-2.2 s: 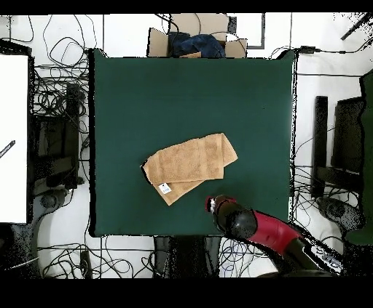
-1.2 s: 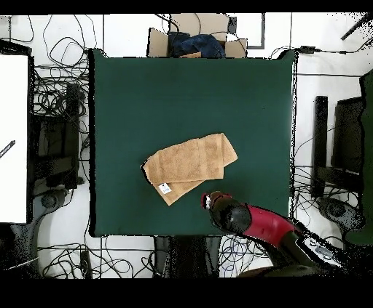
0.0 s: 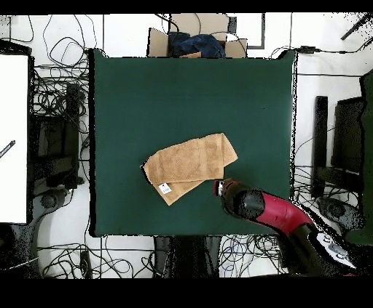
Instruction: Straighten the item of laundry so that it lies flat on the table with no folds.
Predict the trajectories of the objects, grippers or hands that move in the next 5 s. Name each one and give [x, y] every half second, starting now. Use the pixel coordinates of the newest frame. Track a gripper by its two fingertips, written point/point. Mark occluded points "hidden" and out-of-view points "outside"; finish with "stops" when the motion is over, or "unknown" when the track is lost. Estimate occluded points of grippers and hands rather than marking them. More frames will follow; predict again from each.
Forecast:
gripper: [219, 183]/[230, 183] [223, 170]/[234, 171] [217, 167]/[227, 168] [213, 166]/[223, 166] [214, 165]/[225, 165] [215, 164]/[226, 164] [213, 169]/[223, 169] [207, 181]/[218, 181] [204, 184]/[214, 184] stops

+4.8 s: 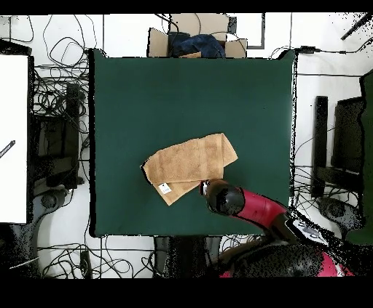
gripper: [204, 184]/[214, 184] [210, 180]/[220, 181] [213, 178]/[223, 178] [212, 176]/[222, 176] [212, 175]/[222, 175] [212, 172]/[222, 172] [213, 172]/[216, 172] [214, 172]/[215, 172] [214, 172]/[215, 172] [217, 170]/[217, 170] [218, 169]/[219, 169]

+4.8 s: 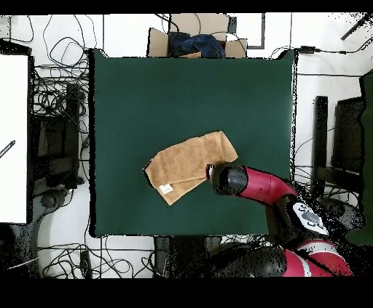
gripper: [218, 169]/[218, 169] [219, 169]/[220, 169] [222, 167]/[222, 167] [221, 164]/[221, 164] [212, 159]/[212, 159] [207, 156]/[208, 156] [205, 155]/[205, 155] [205, 150]/[205, 150] [202, 146]/[202, 146] [200, 144]/[201, 144] [195, 135]/[195, 135]

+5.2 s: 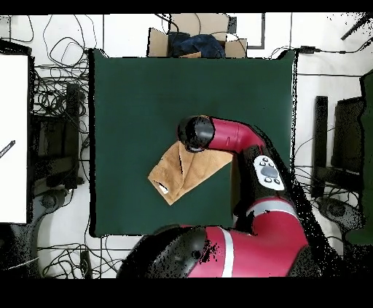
tan towel: [191, 158] [190, 155] [185, 151] [181, 146] stops
gripper: [192, 130]/[192, 130] [189, 120]/[189, 120] [188, 111]/[188, 111] [190, 103]/[190, 103] [186, 100]/[196, 98] [186, 97]/[197, 96] [186, 90]/[198, 89] [187, 80]/[200, 79] [185, 87]/[198, 85] [184, 98]/[197, 96] [185, 109]/[198, 108]

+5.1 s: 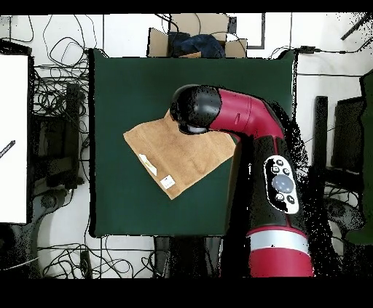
gripper: [185, 112]/[198, 110] [185, 118]/[197, 116] [187, 118]/[200, 117] [188, 114]/[200, 113] [187, 118]/[198, 117] [184, 125]/[196, 124] [188, 123]/[199, 122] [198, 123]/[209, 122] [196, 131]/[207, 131] [196, 139]/[207, 139] [196, 143]/[207, 143]

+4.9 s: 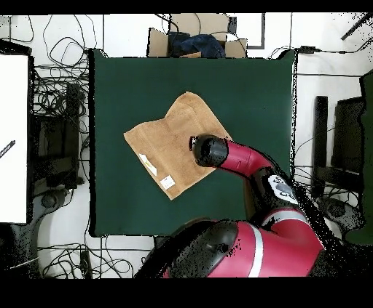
gripper: [196, 142]/[207, 142] [194, 152]/[204, 152] [194, 158]/[205, 158] [196, 165]/[206, 165] stops

